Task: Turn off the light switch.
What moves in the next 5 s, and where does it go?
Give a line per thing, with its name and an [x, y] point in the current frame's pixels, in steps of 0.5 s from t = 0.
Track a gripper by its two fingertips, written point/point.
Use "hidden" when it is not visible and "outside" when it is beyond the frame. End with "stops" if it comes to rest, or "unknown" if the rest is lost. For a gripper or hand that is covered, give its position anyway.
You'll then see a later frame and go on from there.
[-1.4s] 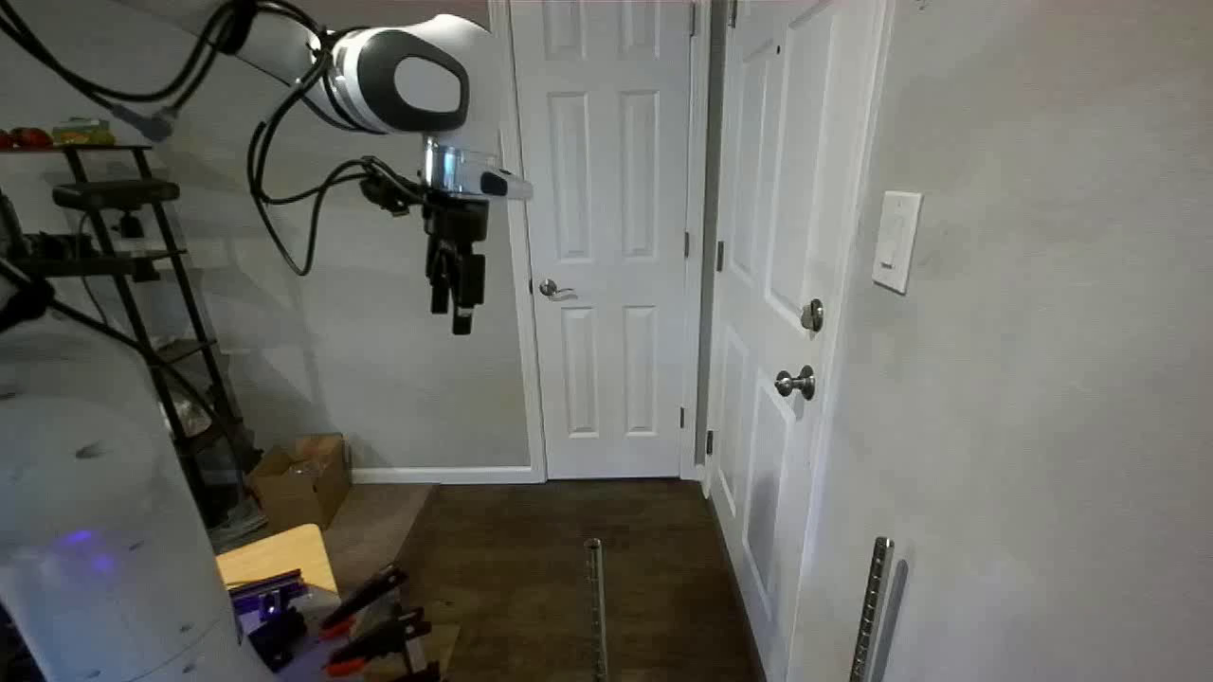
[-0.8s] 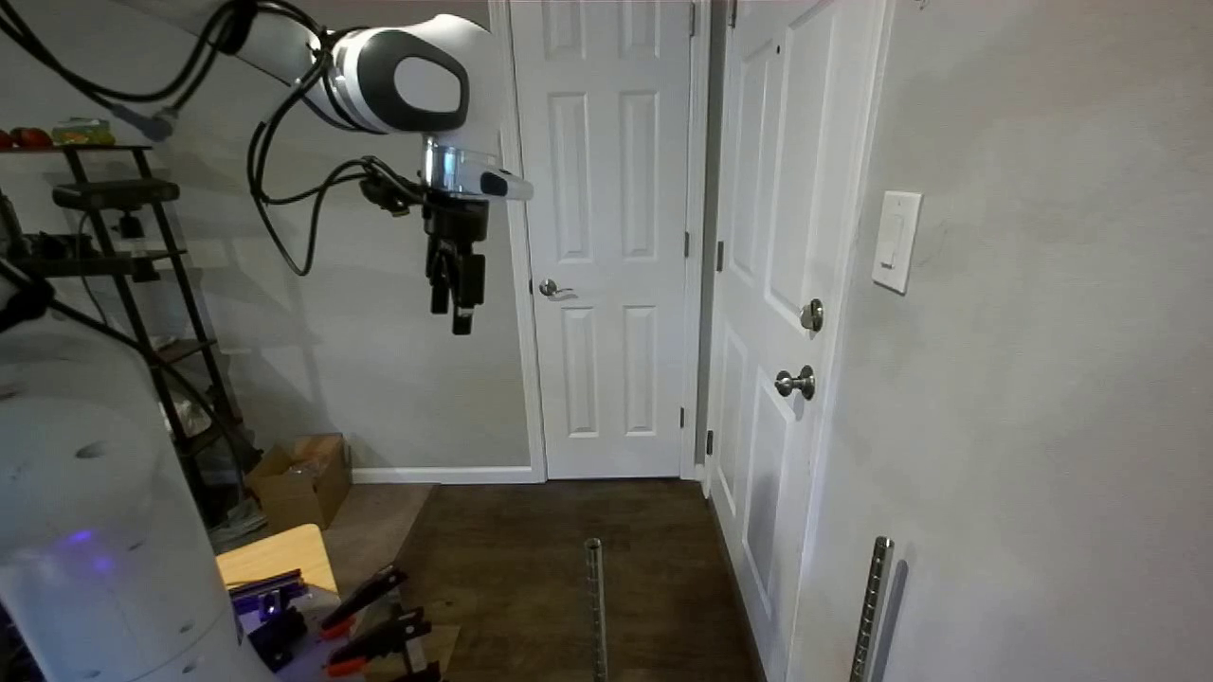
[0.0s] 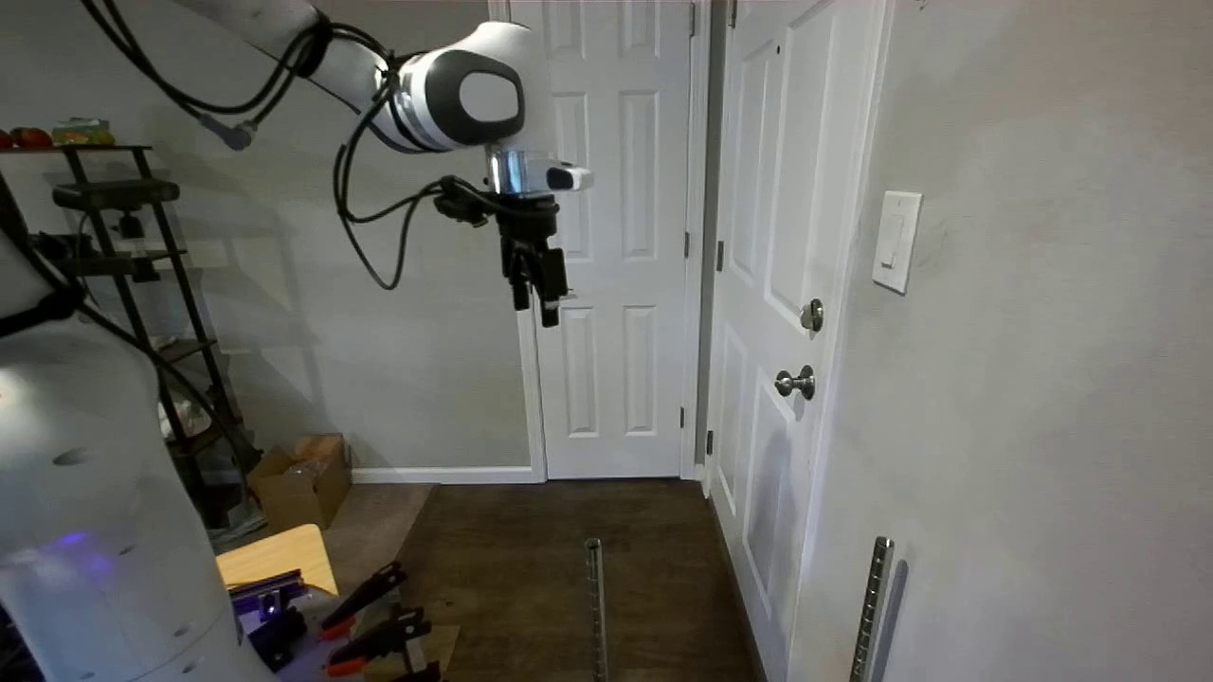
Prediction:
black robot gripper: [550, 324]/[521, 307] [613, 306]/[582, 293] [677, 287]/[643, 279] [732, 271]/[698, 265] [751, 260]/[727, 257] [771, 249]/[756, 248] [795, 245]/[786, 245] [826, 251]/[818, 250] [854, 258]/[847, 256] [866, 259]/[859, 257] [876, 266]/[869, 262]

